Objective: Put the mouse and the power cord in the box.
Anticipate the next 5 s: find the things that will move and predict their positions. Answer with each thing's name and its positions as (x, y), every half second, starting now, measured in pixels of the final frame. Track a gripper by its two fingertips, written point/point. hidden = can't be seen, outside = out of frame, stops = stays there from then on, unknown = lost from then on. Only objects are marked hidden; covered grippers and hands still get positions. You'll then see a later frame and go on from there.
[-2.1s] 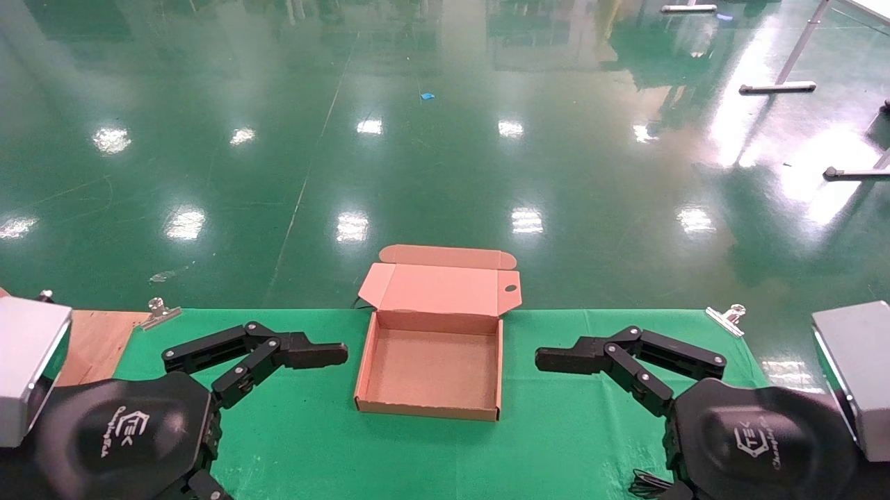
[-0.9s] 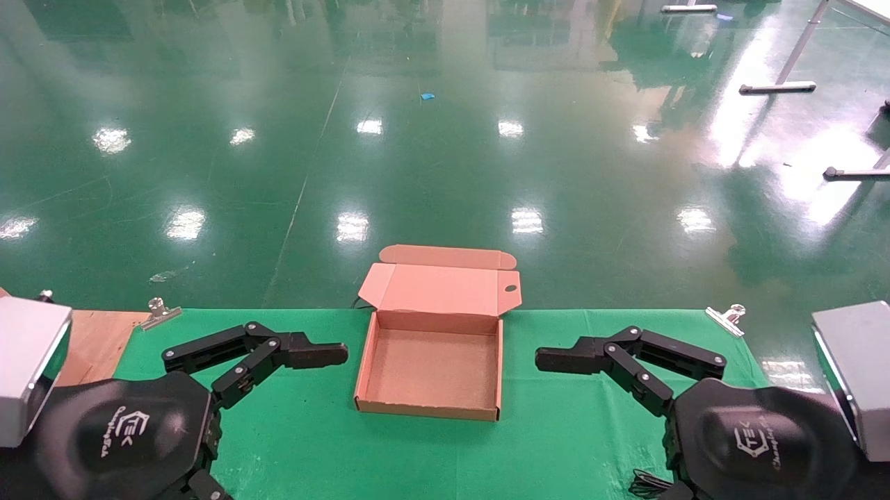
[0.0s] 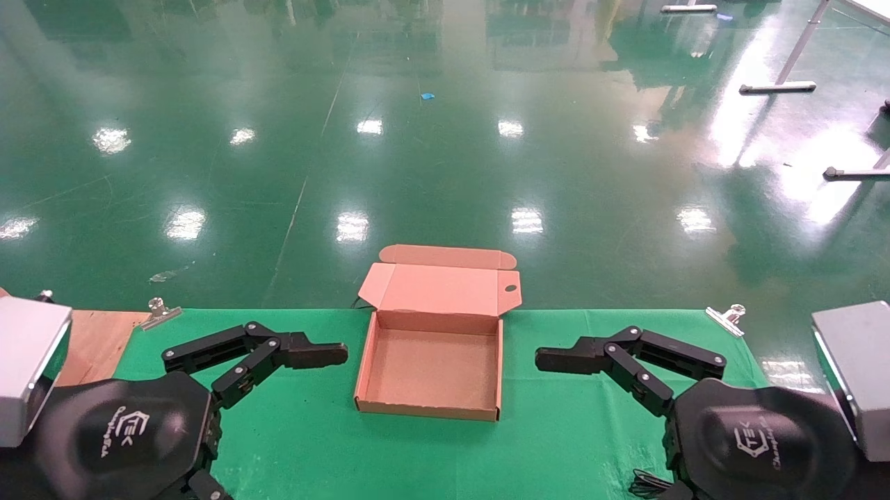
black wired mouse: hidden hidden hidden hidden hidden hidden hidden hidden hidden (750, 460) (646, 391)
black bundled power cord: hidden hidden (167, 492) (167, 492) (167, 492) (167, 492) (167, 492) (167, 492) (167, 494) (169, 468) (195, 370)
robot's left gripper: outside/(332, 379) outside/(306, 448) outside/(227, 476) outside/(173, 454) outside/(174, 458) outside/(157, 466) outside/(155, 467) outside/(157, 476) outside/(156, 494) (153, 482)/(159, 468) (183, 385)/(188, 372)
robot's right gripper: outside/(542, 406) outside outside/(642, 498) outside/(658, 474) outside/(655, 462) outside/(668, 471) outside/(674, 476) outside/(675, 483) outside/(675, 491) (667, 474)/(665, 468) (629, 368)/(627, 363)

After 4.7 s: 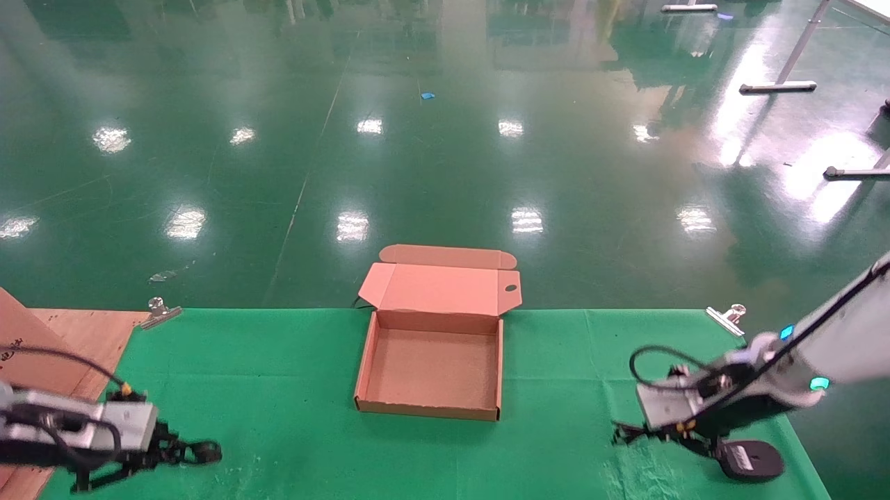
black wired mouse: (750, 460) (577, 346) (498, 246) (500, 273) (503, 300) (519, 309) (517, 317) (515, 323) (513, 327) (464, 334) (401, 345)
black bundled power cord: (170, 450) (211, 317) (298, 158) (360, 184) (421, 210) (438, 289) (434, 338) (437, 353) (444, 362) stops
robot's left gripper: (160, 452)/(165, 438) (207, 320)/(212, 307) (282, 188)/(285, 174) (312, 182)/(315, 169) (392, 205)/(393, 193) (438, 297)/(438, 286) (437, 338)/(438, 328) (439, 353)/(440, 341) (434, 356)/(433, 333) (366, 336)/(353, 289) (253, 344)/(233, 289)
robot's right gripper: (656, 439)/(654, 434) (596, 305)/(594, 301) (507, 209)/(506, 204) (484, 210)/(483, 205) (493, 231)/(492, 226) (511, 260)/(511, 255) (517, 261)/(515, 256) (516, 271)/(515, 266) (501, 277)/(500, 272) (457, 293)/(456, 288) (393, 300)/(392, 295)

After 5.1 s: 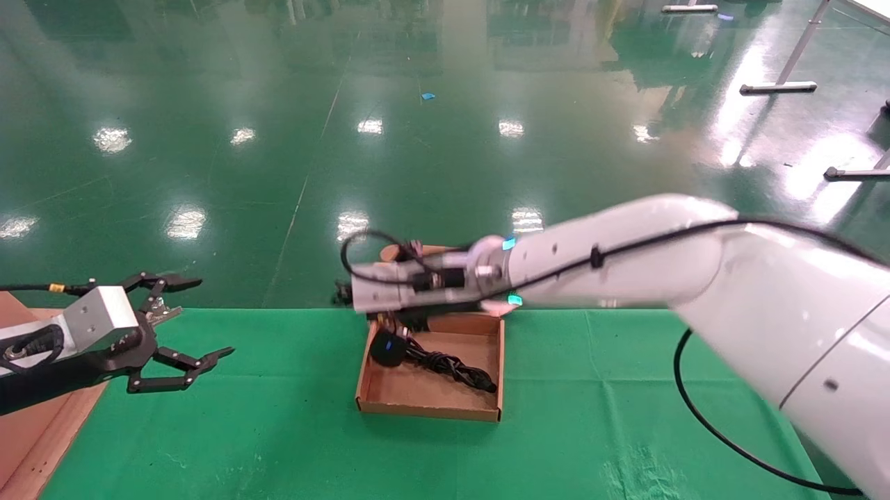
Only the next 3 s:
black wired mouse: (388, 347) (416, 364) (416, 369) (415, 375) (415, 380) stops
robot's left gripper: (241, 346)/(220, 291) (230, 351)/(209, 296) (229, 350)/(207, 296) (235, 348)/(213, 293) (265, 340)/(242, 281) (294, 349)/(273, 281) (317, 392)/(304, 305)
robot's right gripper: (390, 307)/(389, 302) (436, 333)/(435, 329) (445, 343)/(445, 337) (443, 358)/(441, 339) (422, 413)/(429, 368) (418, 434)/(436, 371) (455, 446)/(473, 366)

